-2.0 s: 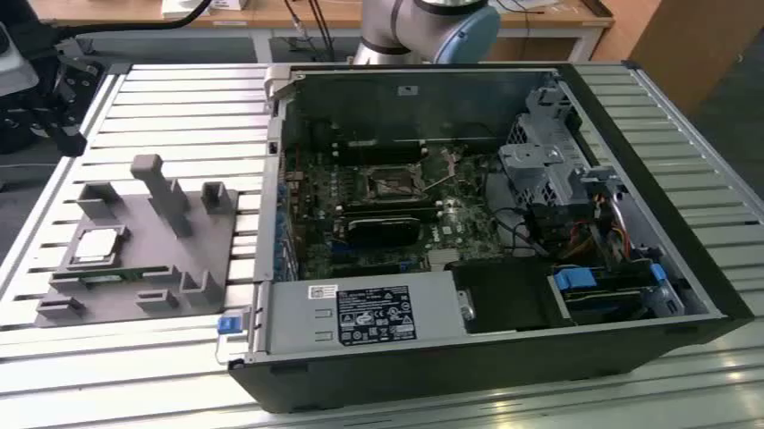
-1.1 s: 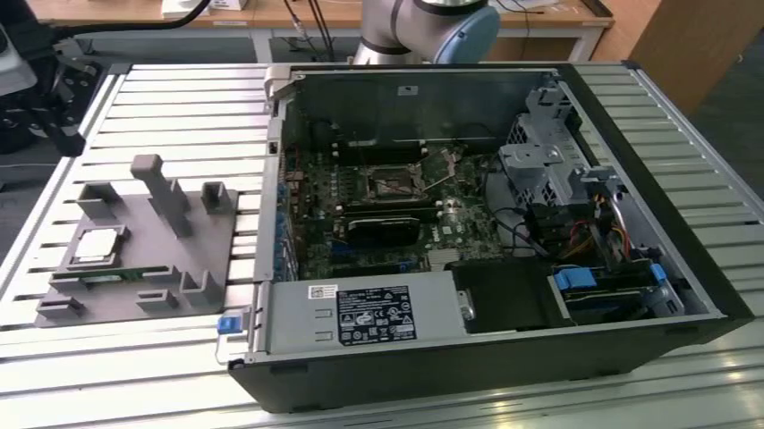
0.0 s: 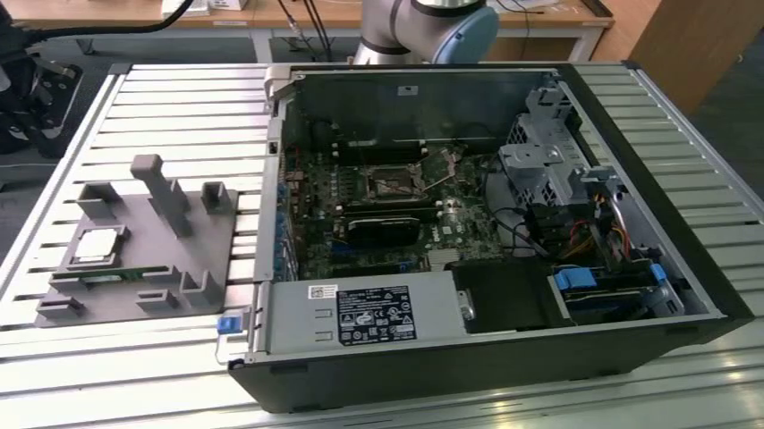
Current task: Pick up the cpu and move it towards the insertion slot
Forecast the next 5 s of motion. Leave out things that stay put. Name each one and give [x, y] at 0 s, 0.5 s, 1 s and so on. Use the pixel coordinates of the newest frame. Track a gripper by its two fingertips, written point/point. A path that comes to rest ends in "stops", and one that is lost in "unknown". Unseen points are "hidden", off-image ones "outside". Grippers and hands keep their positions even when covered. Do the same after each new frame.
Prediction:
gripper: [59, 153]/[58, 153] [47, 155]/[46, 155] [29, 157]/[28, 157] [25, 160]/[23, 160] [41, 166]/[17, 167] [55, 170]/[10, 172] [65, 174]/[7, 177] [69, 180]/[9, 183] [74, 185]/[14, 189] [77, 190]/[19, 193] [81, 193]/[23, 197]

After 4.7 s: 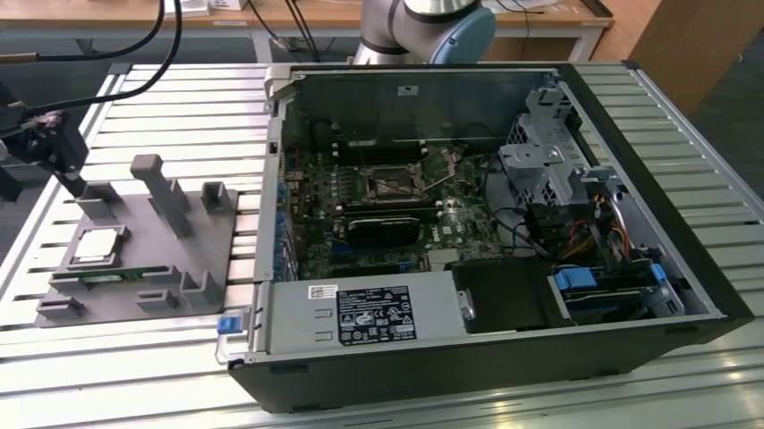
gripper: [79, 191]/[20, 195] [82, 195]/[24, 198] [84, 198]/[27, 201] [87, 201]/[30, 204] [89, 203]/[32, 207] [91, 206]/[35, 209] [93, 208]/[37, 212] [94, 210]/[40, 214] [96, 212]/[42, 216] [99, 215]/[45, 219] [102, 220]/[49, 224]

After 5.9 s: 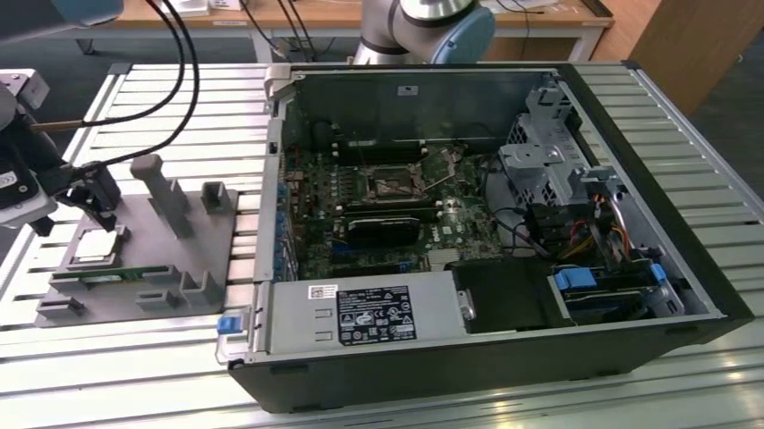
gripper: [109, 226]/[55, 231] [112, 229]/[55, 233] [115, 232]/[58, 237] [118, 236]/[62, 241] [121, 239]/[67, 244] [124, 240]/[70, 245] [125, 242]/[72, 247] [123, 243]/[76, 248] [120, 245]/[80, 248] stops

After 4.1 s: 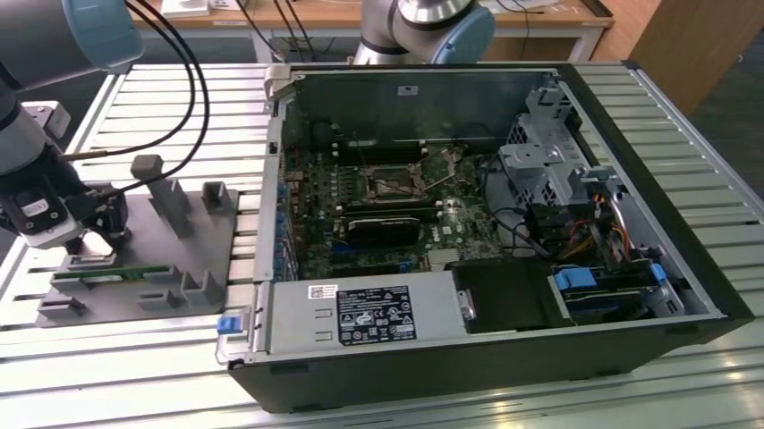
silver CPU chip: [97, 244] [97, 244] [97, 244] [94, 242] [90, 238] [85, 234] [81, 231] [81, 231] [80, 230] [78, 227] [76, 224]
gripper: [120, 245]/[80, 248] [118, 245]/[83, 248] [118, 245]/[83, 248] [116, 242]/[81, 246] [112, 239]/[76, 242] [108, 233]/[71, 236] [107, 232]/[70, 235] [106, 232]/[70, 235] [105, 230]/[68, 233] [103, 228]/[66, 231] [100, 225]/[63, 228]

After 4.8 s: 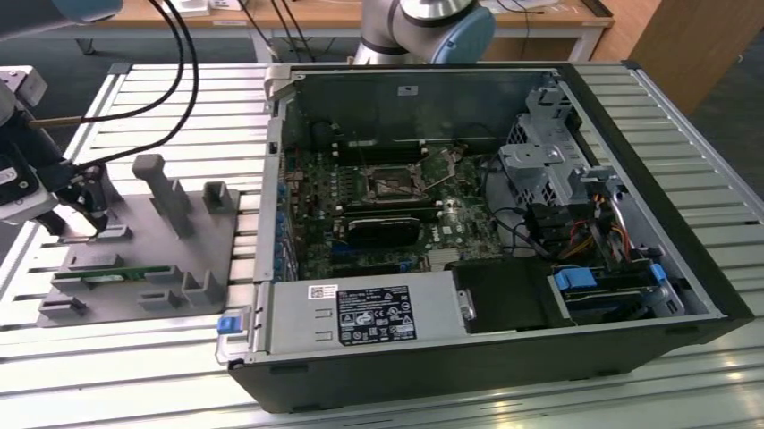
silver CPU chip: [76, 225] [74, 223] [72, 221] [70, 219] [69, 218] [68, 217] [67, 216] [66, 215] [63, 211] [61, 208] [58, 204]
gripper: [101, 226]/[64, 229] [99, 223]/[61, 226] [97, 221]/[59, 224] [96, 219]/[57, 223] [94, 218]/[56, 221] [94, 217]/[55, 220] [93, 216]/[54, 219] [92, 215]/[53, 218] [89, 211]/[50, 215] [87, 208]/[47, 212] [84, 205]/[43, 208]

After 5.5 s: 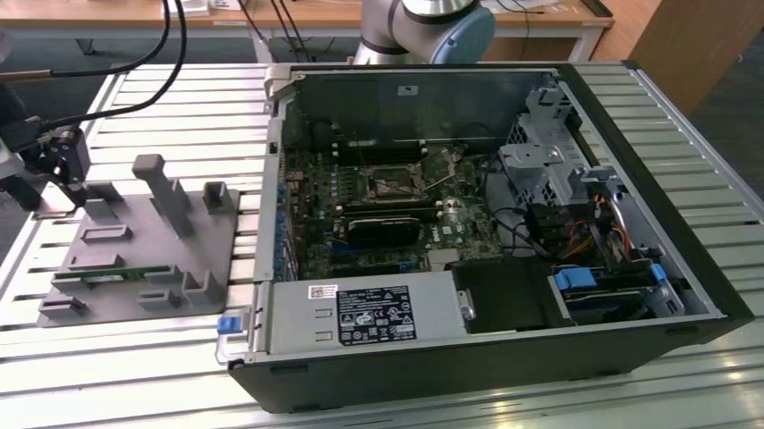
silver CPU chip: [56, 201] [53, 197] [49, 193] [44, 189] [37, 181] [28, 171] [20, 162] [11, 151] [4, 143] hidden hidden
gripper: [81, 201]/[40, 205] [78, 198]/[36, 201] [74, 194]/[32, 197] [70, 189]/[27, 192] [64, 181]/[20, 184] [57, 173]/[12, 176] [49, 164]/[3, 167] [41, 154]/outside [31, 143]/outside [20, 130]/outside [8, 116]/outside

